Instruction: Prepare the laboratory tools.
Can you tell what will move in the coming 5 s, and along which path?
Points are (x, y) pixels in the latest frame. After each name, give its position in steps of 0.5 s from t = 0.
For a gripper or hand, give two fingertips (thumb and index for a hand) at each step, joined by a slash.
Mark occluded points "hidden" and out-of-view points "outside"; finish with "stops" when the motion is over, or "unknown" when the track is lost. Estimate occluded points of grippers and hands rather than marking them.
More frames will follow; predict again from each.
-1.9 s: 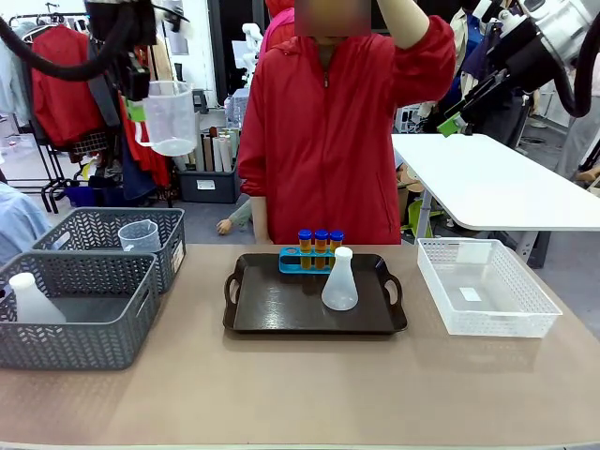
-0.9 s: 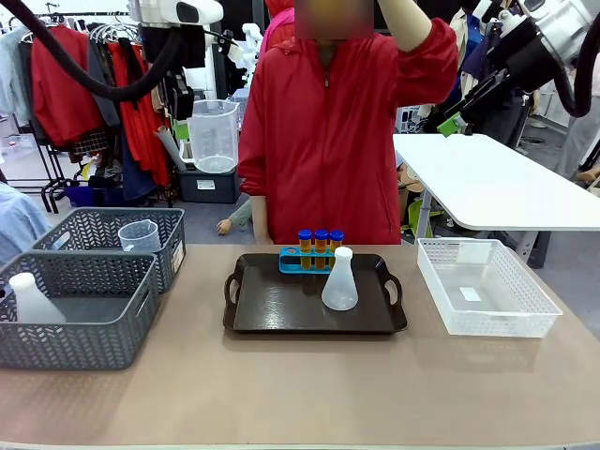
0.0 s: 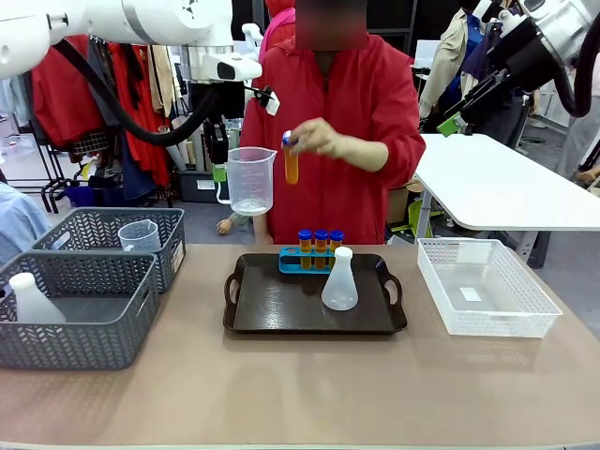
clear plastic measuring cup with handle: (249, 181) (239, 171) (220, 164) (217, 163) (236, 178) (260, 199) (280, 228) (280, 250) (281, 256) (281, 267) (280, 273)
blue-capped test tube of orange liquid: (291, 158) (288, 209) (291, 239) (291, 248) stops
human hand: (292, 150)/(291, 139) (291, 202)/(288, 194) (294, 227)/(290, 226) (316, 210)/(331, 215) outside outside outside outside outside outside outside
robot's left gripper: (220, 180)/(219, 177) (208, 169)/(207, 167) (187, 163)/(186, 161) (188, 164)/(187, 162) (192, 168)/(191, 166) (234, 199)/(233, 197) (255, 229)/(254, 225) (256, 253)/(255, 250) (257, 259)/(256, 256) (257, 269)/(256, 265) (257, 275)/(256, 272)

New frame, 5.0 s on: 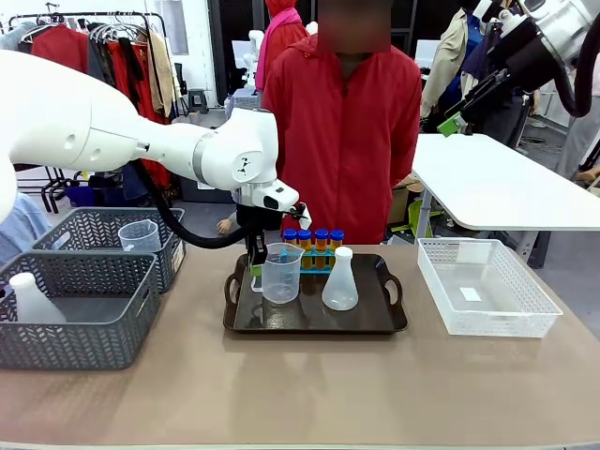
robot's left gripper: (257, 275)/(256, 272) (258, 276)/(255, 265) (258, 272)/(252, 252) (258, 272)/(251, 251) (259, 272)/(252, 251) (258, 271)/(251, 250) (250, 244)/(244, 225) (240, 201)/(234, 184) (223, 163)/(215, 147) (215, 130)/(208, 115) (206, 120)/(201, 105)

